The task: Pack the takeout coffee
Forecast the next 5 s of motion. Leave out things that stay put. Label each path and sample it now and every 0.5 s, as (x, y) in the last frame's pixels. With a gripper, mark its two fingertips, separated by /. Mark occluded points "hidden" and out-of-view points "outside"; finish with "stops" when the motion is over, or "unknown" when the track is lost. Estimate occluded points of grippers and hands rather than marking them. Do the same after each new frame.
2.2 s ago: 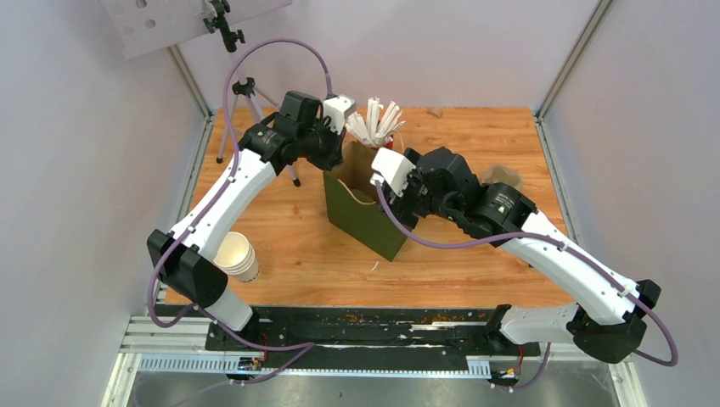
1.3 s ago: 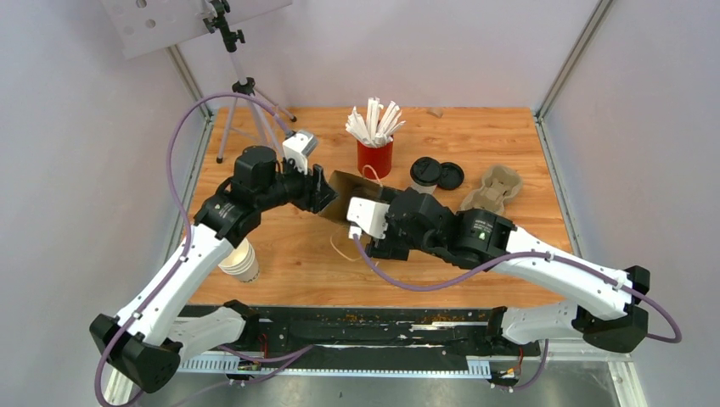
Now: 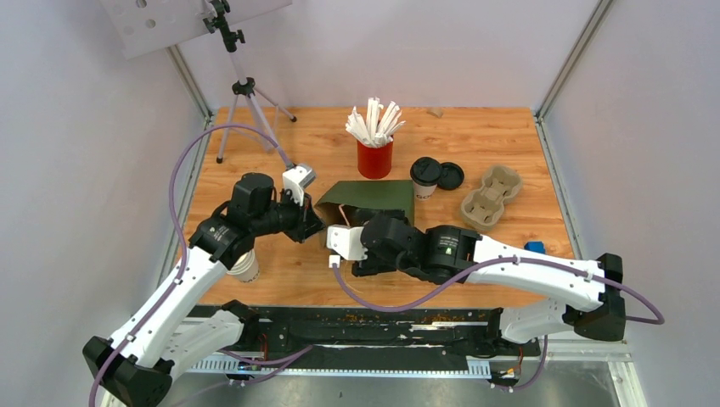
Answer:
green paper bag: (366, 215) (373, 219) (371, 218) (364, 216) (358, 216) (357, 216) (362, 214) (362, 209) (366, 213) (375, 223) (380, 226)
robot's left gripper: (326, 225)/(326, 225) (330, 229)/(330, 229) (326, 227)/(326, 227) (319, 217)/(319, 217) (303, 213)/(314, 217) (311, 222)/(314, 223) (317, 222)/(317, 222) (319, 225)/(319, 225) (323, 227)/(323, 227) (336, 235)/(336, 235) (334, 239)/(334, 239)
robot's right gripper: (375, 249)/(378, 216) (372, 245)/(372, 213) (382, 239)/(382, 208) (372, 251)/(370, 220) (368, 251)/(368, 220) (367, 246)/(365, 215) (371, 229)/(370, 199) (369, 222)/(366, 193) (369, 223)/(365, 195) (378, 240)/(374, 210) (389, 251)/(384, 222)

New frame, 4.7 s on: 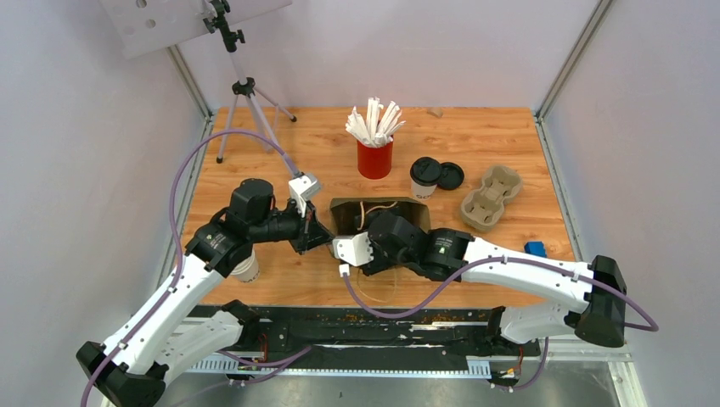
robot's right gripper: (381, 243)/(377, 213) (391, 248)/(387, 220) (388, 240)/(386, 212) (390, 237)/(387, 209) (392, 234)/(387, 206) (394, 238)/(389, 210) (393, 241)/(389, 213) (393, 237)/(391, 210) stops

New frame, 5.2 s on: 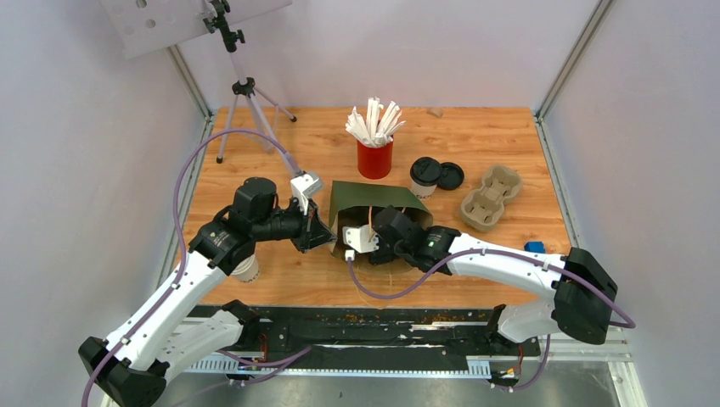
robot's right gripper: (392, 236)/(391, 206) (394, 240)/(391, 208) (391, 237)/(389, 205) (395, 240)/(392, 208) (396, 240)/(395, 215) (392, 237)/(392, 224) (391, 234)/(391, 225) (394, 227)/(395, 218) (398, 224)/(401, 215) stops

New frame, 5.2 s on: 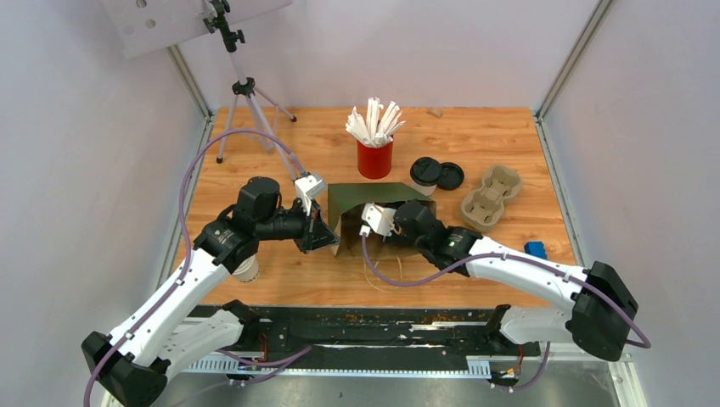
green paper bag: (381, 219) (384, 220) (385, 224) (385, 222) (383, 217) (378, 215) (373, 213) (370, 211) (370, 205) (372, 199) (372, 198)
robot's left gripper: (340, 240)/(340, 240) (340, 240)/(340, 240) (341, 239)/(341, 239) (344, 237)/(344, 237) (345, 235)/(345, 235) (342, 227)/(342, 227) (337, 218)/(337, 218) (334, 211)/(334, 211) (329, 201)/(333, 202) (319, 192)/(334, 196) (298, 185)/(328, 196)
robot's right gripper: (400, 223)/(403, 213) (403, 229)/(406, 218) (403, 223)/(407, 212) (401, 220)/(405, 208) (401, 211)/(406, 198) (393, 206)/(401, 188) (387, 217)/(397, 190) (381, 206)/(398, 176) (382, 195)/(410, 162) (408, 167)/(444, 143) (445, 155)/(480, 145)

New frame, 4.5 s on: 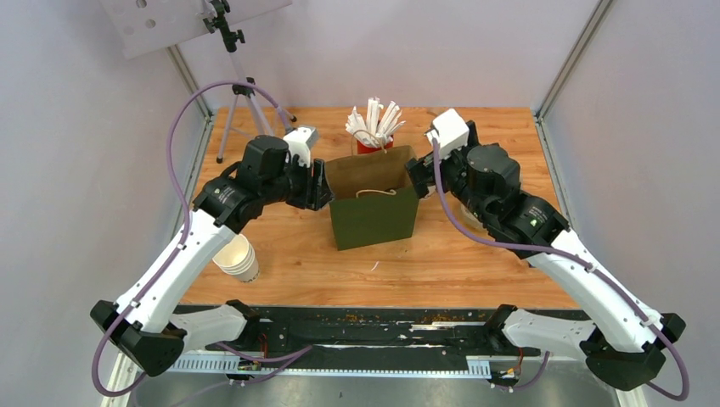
robot's left gripper: (317, 191)/(334, 196) (297, 186)/(328, 197) (286, 191)/(318, 203) (293, 191)/(324, 202) (295, 192)/(327, 203) (297, 191)/(328, 202) (298, 192)/(328, 203) (298, 192)/(329, 203) (298, 192)/(329, 203) (296, 187)/(327, 198) (293, 188)/(325, 198)
robot's right gripper: (410, 166)/(447, 143) (444, 158)/(478, 148) (422, 173)/(448, 161) (412, 173)/(436, 157) (413, 173)/(437, 157) (413, 174)/(435, 159) (415, 173)/(438, 158) (415, 174)/(438, 159) stops

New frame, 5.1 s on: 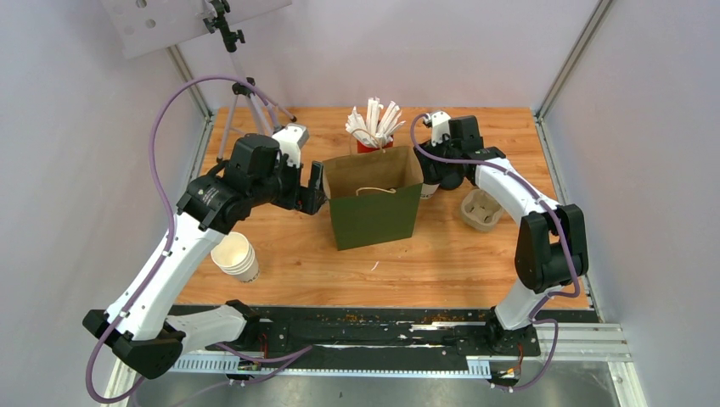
white coffee cup with black lid: (430, 179) (432, 182) (435, 176) (441, 159) (443, 148) (439, 146) (407, 178) (402, 166) (400, 176) (398, 188) (396, 199)
robot's left gripper: (294, 189)/(326, 198) (301, 186)/(327, 193) (303, 180)/(324, 182) (314, 179)/(327, 180) (330, 180)/(330, 180) (341, 186)/(341, 186) (350, 184)/(350, 184) (347, 187)/(347, 187) (345, 185)/(345, 185) (349, 176)/(349, 176) (327, 184)/(339, 189)
robot's right gripper: (421, 172)/(443, 162) (423, 176)/(445, 165) (426, 170)/(450, 161) (437, 147)/(464, 138) (443, 133)/(474, 121) (441, 149)/(471, 131) (410, 185)/(431, 160) (402, 174)/(423, 146) (403, 172)/(422, 143) (400, 194)/(415, 163) (398, 209)/(410, 177)

